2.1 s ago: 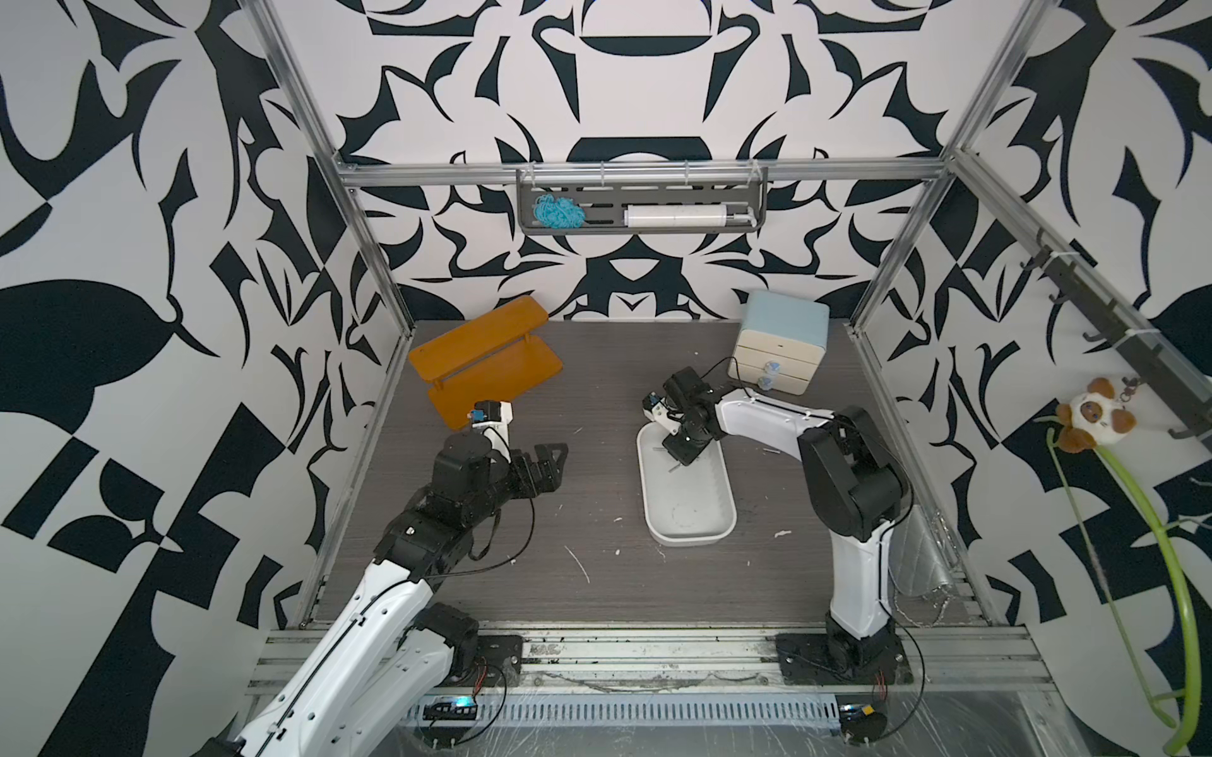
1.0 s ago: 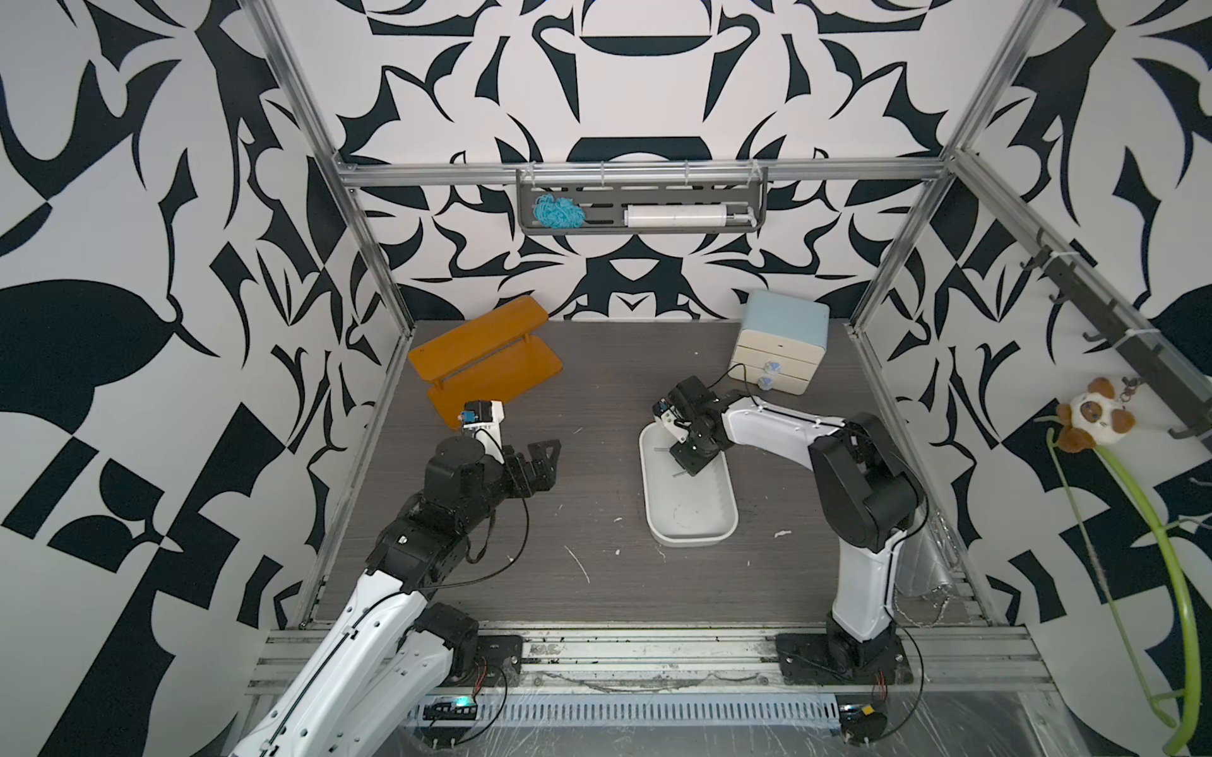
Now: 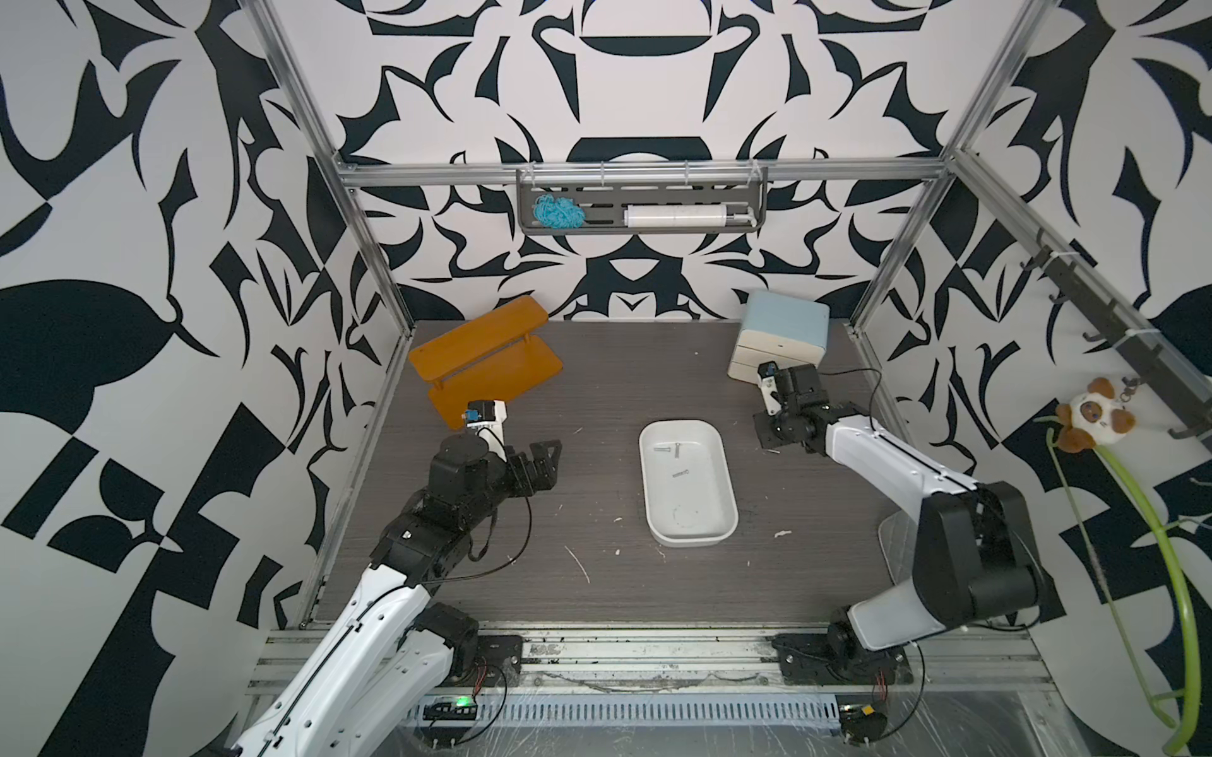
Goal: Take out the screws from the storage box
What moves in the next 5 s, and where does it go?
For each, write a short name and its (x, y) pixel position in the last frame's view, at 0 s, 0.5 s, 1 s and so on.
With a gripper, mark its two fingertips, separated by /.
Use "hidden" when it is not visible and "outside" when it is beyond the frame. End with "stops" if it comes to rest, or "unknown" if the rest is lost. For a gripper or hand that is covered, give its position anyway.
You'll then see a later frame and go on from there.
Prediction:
robot's left gripper: (513, 448)/(559, 443) (517, 448)/(562, 444) (555, 453)/(596, 451) (588, 431)/(631, 435) (583, 431)/(624, 438) (580, 435)/(621, 442) (580, 436)/(621, 442) (580, 436)/(621, 442) (580, 436)/(621, 442) (580, 437)/(621, 442) (611, 439)/(652, 446)
robot's right gripper: (767, 425)/(767, 425) (761, 438)/(766, 437) (714, 408)/(724, 403) (691, 482)/(696, 471) (671, 473)/(671, 463) (679, 478)/(678, 469) (679, 478)/(679, 478) (678, 467)/(678, 467) (734, 415)/(734, 415) (754, 433)/(755, 432) (752, 401)/(766, 390)

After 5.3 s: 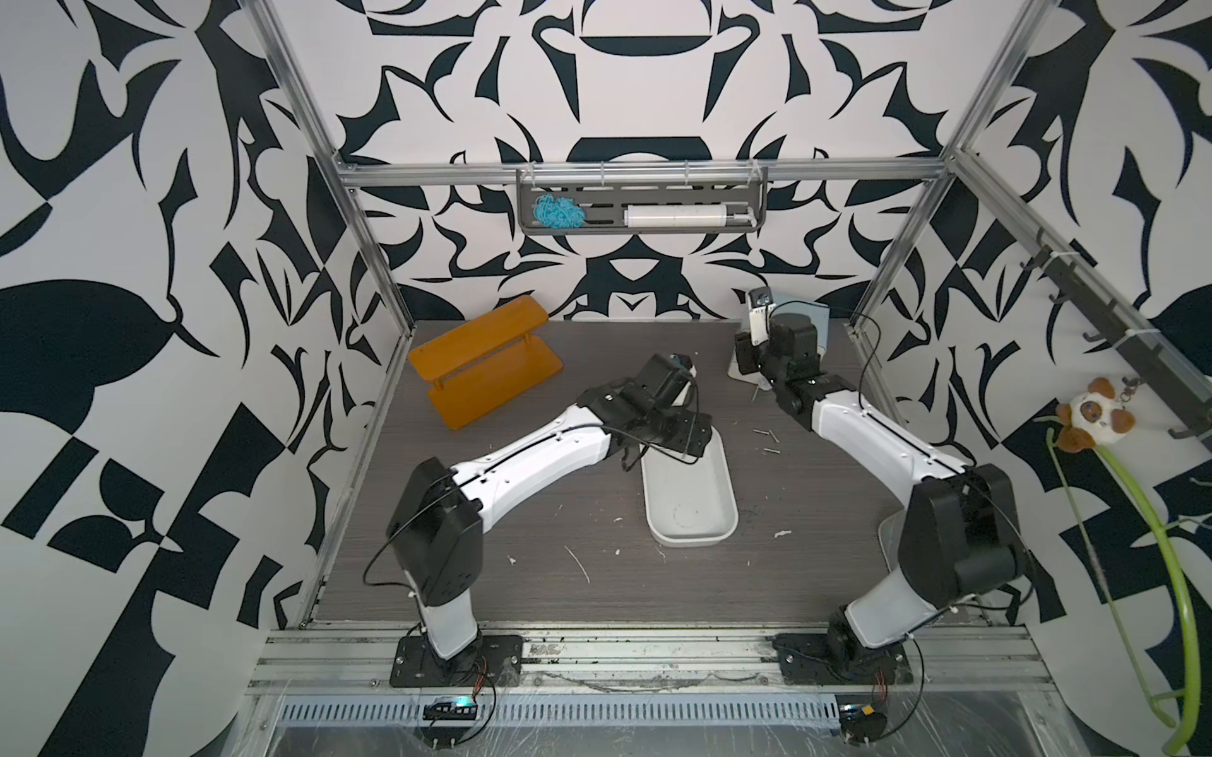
robot's left gripper: (668, 425)/(710, 437) (683, 449)/(714, 462) (672, 443)/(695, 451) (681, 450)/(698, 456) (689, 452)/(689, 452) (687, 442)/(689, 443) (679, 452)/(690, 456) stops
robot's right gripper: (741, 334)/(763, 329) (759, 348)/(789, 347) (746, 357)/(773, 355) stops

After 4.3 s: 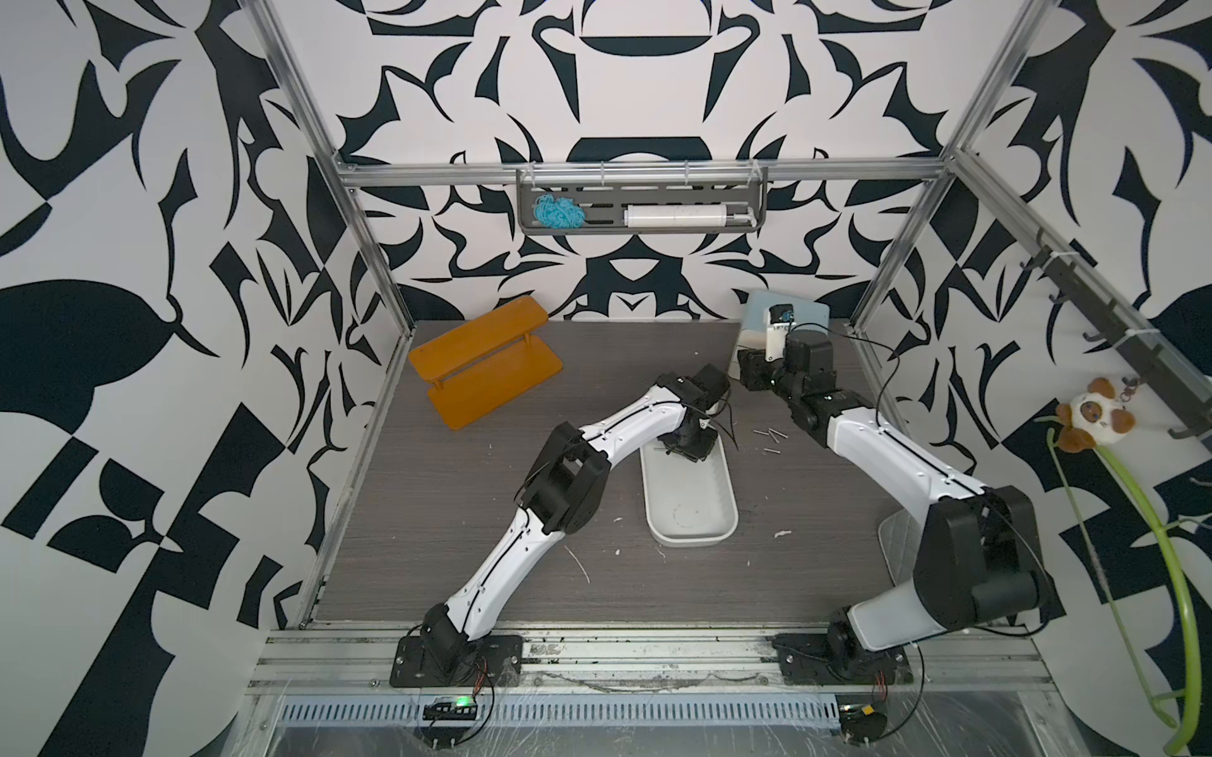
robot's left gripper: (687, 452)/(695, 456) (681, 457)/(691, 465) (691, 443)/(700, 454) (699, 453)/(705, 461) (704, 460)/(704, 460) (703, 435)/(703, 435) (635, 437)/(635, 437) (605, 438)/(605, 438) (597, 442)/(601, 443) (628, 422)/(644, 427) (689, 436)/(689, 436)
robot's right gripper: (740, 354)/(766, 351) (739, 354)/(766, 351) (739, 354)/(766, 351) (738, 354)/(765, 351) (738, 354)/(765, 351) (738, 354)/(765, 352) (736, 352)/(763, 350) (696, 388)/(715, 377) (678, 405)/(694, 388) (706, 387)/(727, 373) (740, 372)/(764, 364)

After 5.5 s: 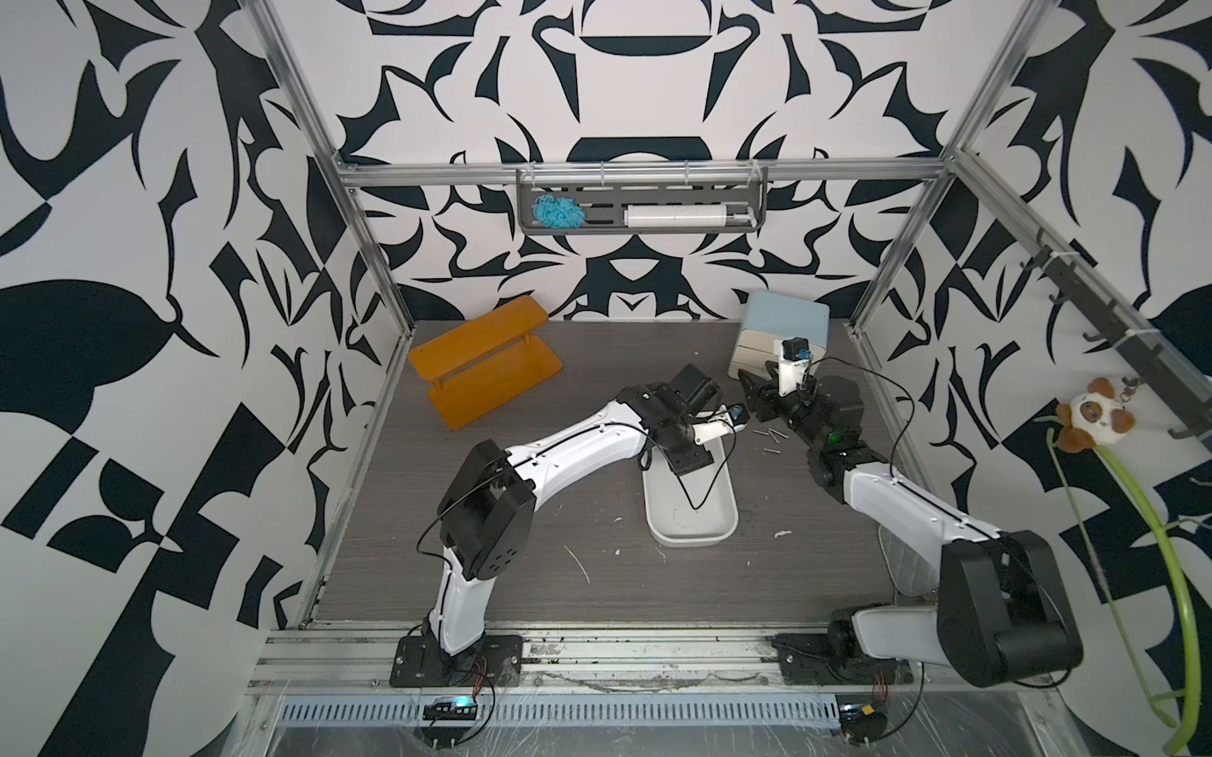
robot's left gripper: (691, 434)/(702, 462) (682, 440)/(687, 465) (670, 446)/(673, 467) (666, 436)/(670, 457) (664, 441)/(667, 454) (662, 443)/(665, 458) (655, 450)/(659, 465) (648, 451)/(651, 466) (656, 444)/(659, 459) (597, 353)/(637, 379) (542, 375)/(590, 381)
robot's right gripper: (741, 372)/(766, 364) (752, 370)/(778, 365) (770, 367)/(797, 366) (770, 367)/(796, 366) (769, 366)/(796, 365) (769, 366)/(795, 365) (768, 366)/(794, 365) (768, 366)/(794, 365) (760, 367)/(792, 364) (651, 385)/(671, 368) (634, 449)/(644, 437)

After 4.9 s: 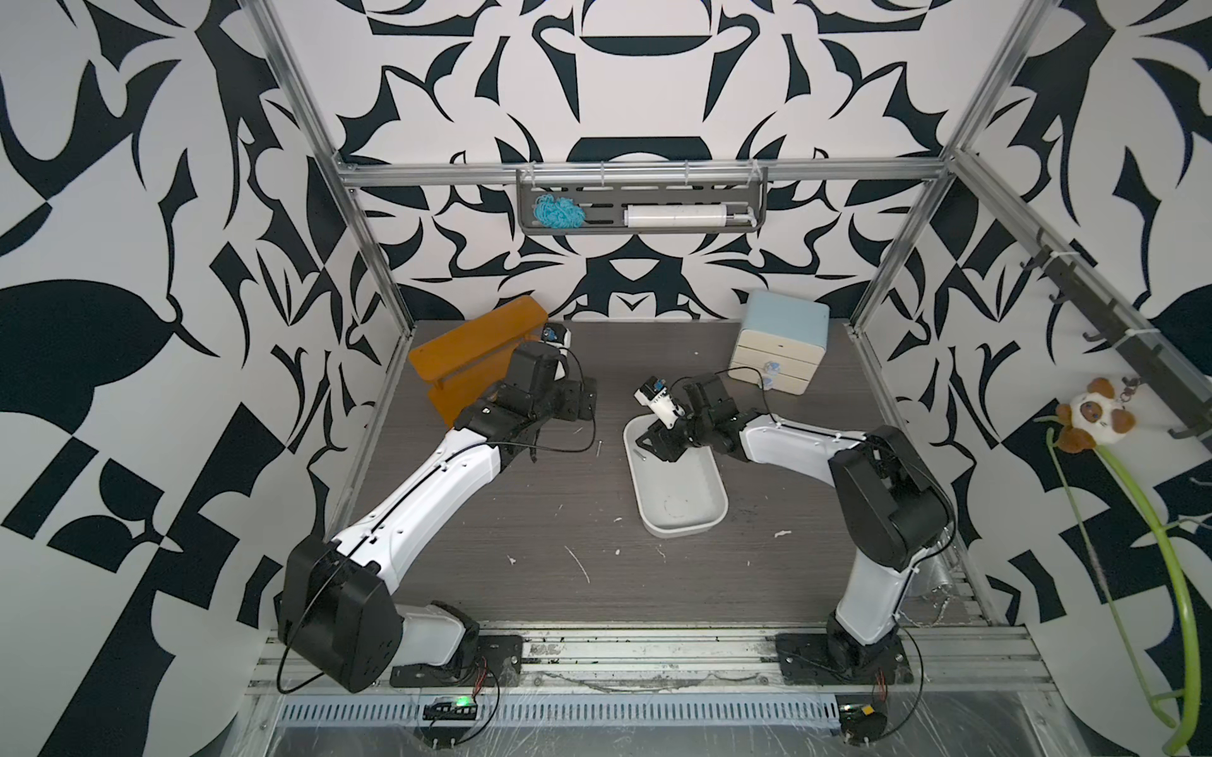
small metal screw: (640, 454) hidden hidden hidden hidden hidden (735, 418) stops
robot's left gripper: (545, 378)/(594, 386) (543, 378)/(591, 382) (543, 378)/(591, 383) (543, 378)/(591, 383) (543, 378)/(591, 383) (545, 379)/(594, 383) (519, 382)/(569, 383) (456, 405)/(510, 401) (420, 454)/(468, 439) (446, 445)/(492, 438) (456, 431)/(502, 428)
robot's right gripper: (637, 443)/(648, 432) (637, 459)/(645, 449) (632, 462)/(639, 454) (639, 451)/(640, 451) (647, 439)/(647, 439) (741, 406)/(741, 406) (737, 415)/(746, 414) (778, 400)/(823, 406) (823, 415)/(872, 431) (804, 425)/(846, 437) (780, 436)/(825, 441)

